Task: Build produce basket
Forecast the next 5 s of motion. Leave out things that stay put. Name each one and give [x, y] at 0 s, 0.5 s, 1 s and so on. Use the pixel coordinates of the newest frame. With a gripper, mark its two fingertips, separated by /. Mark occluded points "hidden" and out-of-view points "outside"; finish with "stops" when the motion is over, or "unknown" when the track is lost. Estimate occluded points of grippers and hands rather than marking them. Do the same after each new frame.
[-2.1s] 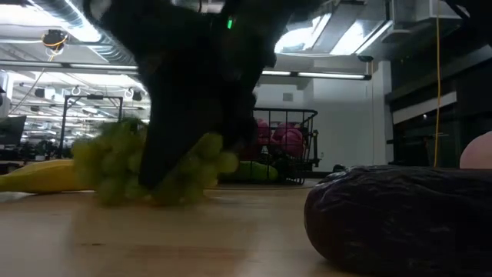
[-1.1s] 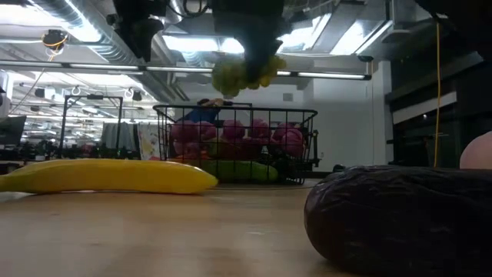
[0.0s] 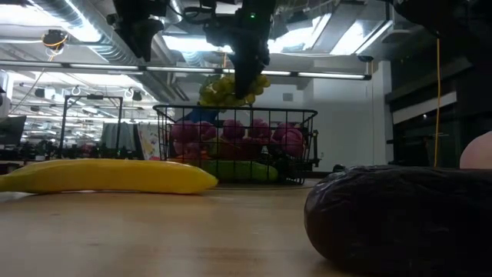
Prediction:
green grape bunch: [234, 88] [241, 94] [251, 122] [258, 139] stops
yellow banana: [106, 176] [106, 176] [106, 176] [106, 176] [106, 176] [106, 176] [106, 176] [106, 176] [121, 170] [151, 172] [161, 177]
robot's right gripper: [238, 98]/[240, 98] [245, 100]/[249, 100] [247, 101]/[254, 98] [260, 103]/[272, 100] [243, 97]/[256, 98] [207, 68]/[217, 79] [132, 106]/[151, 114] [119, 143]/[142, 145] [130, 150]/[150, 143] [152, 177]/[171, 168] [152, 174]/[176, 167]

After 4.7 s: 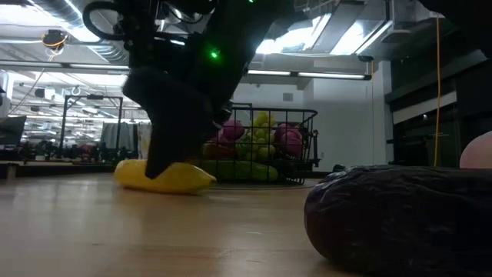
yellow banana: [164, 176] [160, 177] [154, 176] [147, 176] [142, 91] [211, 74] [250, 68] [257, 71] [272, 18] [271, 29] [242, 46]
robot's right gripper: [150, 174]/[171, 165] [150, 175]/[172, 171] [141, 192]/[164, 188] [147, 193]/[160, 193] [142, 102]/[155, 106] [221, 72]/[229, 71] [263, 72]/[268, 69] [268, 76]/[271, 75] [283, 24]/[286, 25] [281, 40]/[284, 42] [241, 62]/[244, 67]

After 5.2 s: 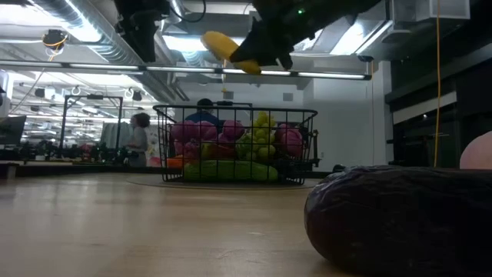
yellow banana: [230, 52] [225, 65] [225, 71] [215, 107] [208, 130] stops
pink peach: [489, 162] [489, 162] [489, 162] [489, 162] [489, 162] [489, 162] [489, 162] [489, 162] [489, 162] [489, 162] [469, 164]
robot's right gripper: [231, 59]/[235, 64] [225, 77]/[230, 81] [227, 80]/[233, 85] [226, 95]/[233, 100] [224, 73]/[233, 83] [270, 33]/[276, 47] [332, 43]/[330, 54] [366, 33]/[367, 47] outside outside outside

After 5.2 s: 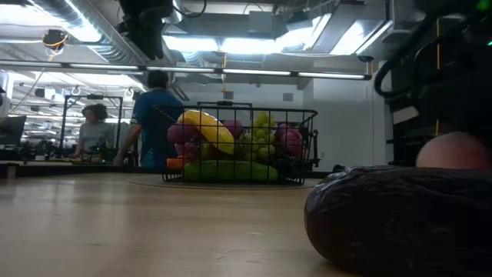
pink peach: [455, 165] [420, 166] [398, 167] [376, 167] [363, 167] [363, 167] [362, 167] [361, 167] [361, 167] [360, 167] [354, 167]
robot's right gripper: outside [459, 208]/[487, 202] [421, 199]/[442, 192] [387, 194]/[398, 185] [399, 186]/[413, 182] [344, 119]/[356, 129] [320, 85]/[329, 89] [365, 92]/[371, 90] [347, 101]/[357, 96] [353, 150]/[361, 143] [384, 160]/[387, 160]

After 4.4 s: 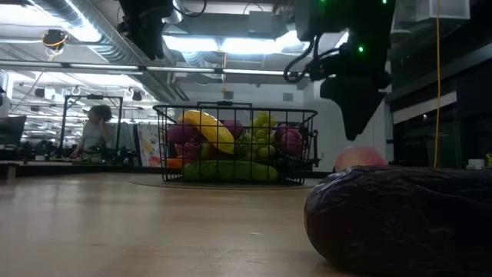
pink peach: [361, 167] [355, 167] [349, 166] [347, 166] [347, 166] [358, 164] [317, 163] [255, 160] [215, 158] [205, 158] [190, 158]
robot's left gripper: [155, 60]/[162, 59] [155, 60]/[162, 59] [155, 60]/[162, 59] [155, 60]/[162, 59] [156, 60]/[163, 59] [156, 60]/[163, 59] [156, 60]/[163, 59] [156, 60]/[163, 59] [156, 60]/[164, 59] [179, 47]/[182, 36] [184, 44]/[184, 25]
robot's right gripper: [350, 141]/[358, 134] [377, 160]/[381, 157] [398, 158]/[402, 155] [391, 107]/[411, 101] [347, 148]/[363, 146] [346, 160]/[361, 163] [349, 153]/[366, 160] [309, 108]/[325, 130] [297, 114]/[310, 142] [311, 73]/[311, 101] [353, 97]/[347, 117]

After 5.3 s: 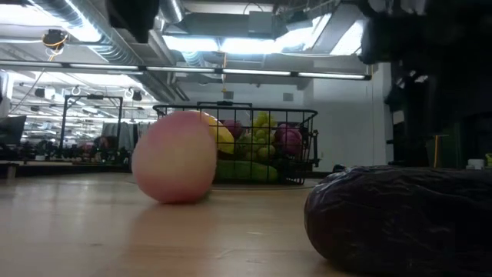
pink peach: [175, 158] [167, 157] [188, 157] [199, 158] [193, 158] [181, 159] [167, 159] [153, 159] [159, 159] [168, 159] [170, 160]
robot's left gripper: [153, 41]/[156, 10] [143, 105]/[164, 74] [197, 131]/[221, 121] [221, 122]/[245, 113] [185, 133]/[216, 117] [197, 132]/[226, 121] [144, 125]/[168, 117] [144, 119]/[165, 120] [123, 114]/[142, 120] [98, 128]/[118, 139] [108, 140]/[129, 149]
robot's right gripper: [431, 133]/[411, 145] [442, 146]/[417, 152] [423, 144]/[403, 148] [421, 144]/[401, 148] [421, 144]/[401, 148] [412, 138]/[393, 144] [369, 130]/[356, 136] [309, 141]/[307, 146] [233, 147]/[243, 151] [201, 134]/[217, 134] [198, 155]/[213, 153]

